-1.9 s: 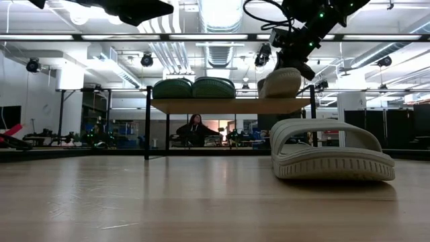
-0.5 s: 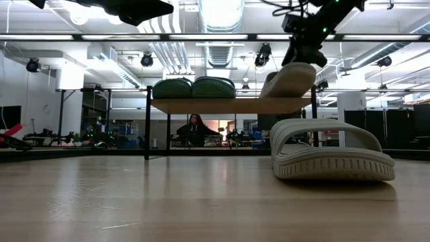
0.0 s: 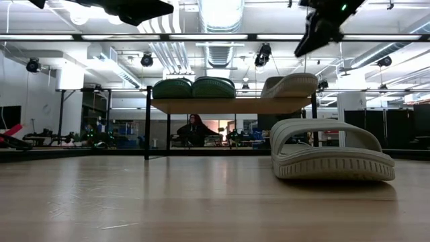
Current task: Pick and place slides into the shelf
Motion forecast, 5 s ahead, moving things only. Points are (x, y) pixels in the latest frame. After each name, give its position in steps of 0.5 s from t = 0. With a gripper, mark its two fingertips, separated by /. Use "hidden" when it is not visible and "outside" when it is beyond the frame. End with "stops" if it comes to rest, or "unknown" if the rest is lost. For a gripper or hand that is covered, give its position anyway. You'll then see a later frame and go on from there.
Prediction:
beige slide sandal: (289, 86) (289, 86) (289, 86) (289, 86) (289, 86) (288, 85) (284, 80) (283, 75) (284, 77) (285, 80) (286, 83)
robot's right gripper: (295, 58)/(294, 55) (315, 34)/(313, 29) (310, 57)/(305, 44) (306, 76)/(302, 63) (307, 87)/(304, 76) (305, 84)/(304, 83) (298, 74)/(298, 73) (296, 65)/(296, 64) (300, 74)/(300, 73) (304, 77)/(304, 77) (299, 79)/(299, 79)

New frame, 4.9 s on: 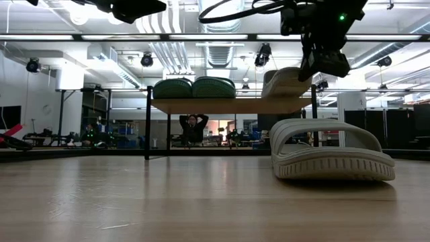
robot's right gripper: (300, 79)/(300, 78) (297, 78)/(297, 78) (293, 74)/(293, 73) (302, 74)/(302, 73) (307, 82)/(305, 76) (308, 69)/(305, 64) (309, 31)/(307, 34) outside/(326, 9) (355, 1)/(334, 24) (374, 29)/(350, 41) (351, 106)/(339, 98)

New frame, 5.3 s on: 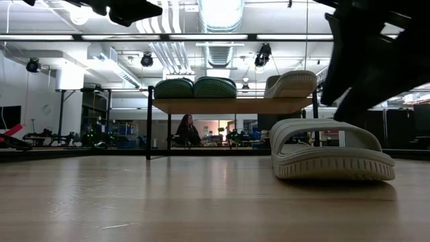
beige slide sandal: (331, 150) (331, 150) (330, 150) (319, 129) (292, 49) (232, 3) hidden hidden hidden hidden hidden
robot's left gripper: (161, 7)/outside (161, 7)/outside (161, 7)/outside (161, 7)/outside (161, 1)/outside outside outside outside outside outside outside
robot's right gripper: (335, 118)/(324, 105) (330, 127)/(315, 107) (323, 145)/(314, 128) (311, 131)/(311, 131) outside outside outside outside outside outside outside

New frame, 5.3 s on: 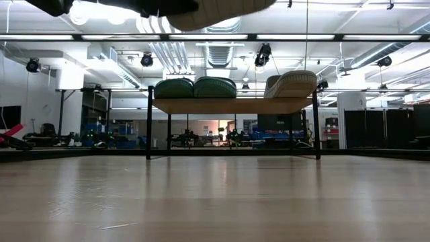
beige slide sandal: (220, 7) (221, 8) (255, 16) (263, 7) (263, 15) (265, 7) (267, 9) (263, 21) (262, 26) (263, 29) (266, 28)
robot's left gripper: (193, 3)/(194, 3) (189, 5)/(191, 6) (212, 18)/(213, 21) (218, 10)/(219, 12) (220, 16)/(220, 19) (222, 7)/(223, 10) (223, 10)/(223, 13) (222, 17)/(222, 19) (222, 15)/(222, 17) (223, 14)/(223, 16) (225, 9)/(226, 17)
robot's right gripper: outside outside outside outside outside outside outside (262, 12)/(264, 4) (264, 19)/(266, 12) (264, 26)/(265, 22) (265, 23)/(265, 23)

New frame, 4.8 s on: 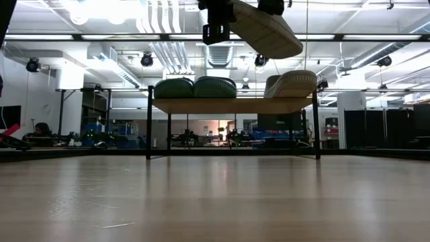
beige slide sandal: (264, 28) (269, 27) (278, 19) (280, 13) (260, 11) (244, 19) (244, 37) (247, 59) (247, 68) (248, 67) (248, 61)
robot's left gripper: (224, 13)/(224, 16) (224, 8)/(225, 20) (227, 10)/(231, 21) (195, 3)/(200, 7) outside outside outside outside outside stops
robot's right gripper: (264, 24)/(264, 24) (266, 21)/(266, 21) (273, 15)/(273, 15) (281, 8)/(281, 8) outside (233, 12)/(233, 12) (237, 23)/(237, 23) (242, 51)/(242, 51) (245, 66)/(245, 66) (248, 69)/(248, 69) (246, 58)/(246, 58)

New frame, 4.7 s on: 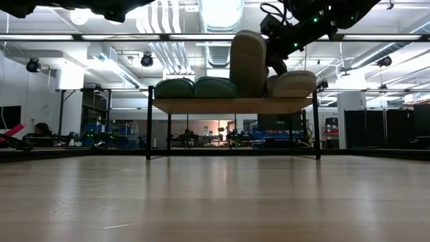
beige slide sandal: (249, 67) (248, 58) (252, 71) (254, 79) (253, 82) (252, 85) stops
robot's right gripper: (248, 66)/(248, 66) (245, 53)/(245, 53) (245, 62)/(245, 62) (248, 68)/(248, 68) (243, 79)/(243, 79) (241, 76)/(241, 76) (236, 72)/(236, 72) (238, 79)/(238, 79) (240, 84)/(240, 84) (236, 79)/(236, 79) (237, 80)/(236, 79)

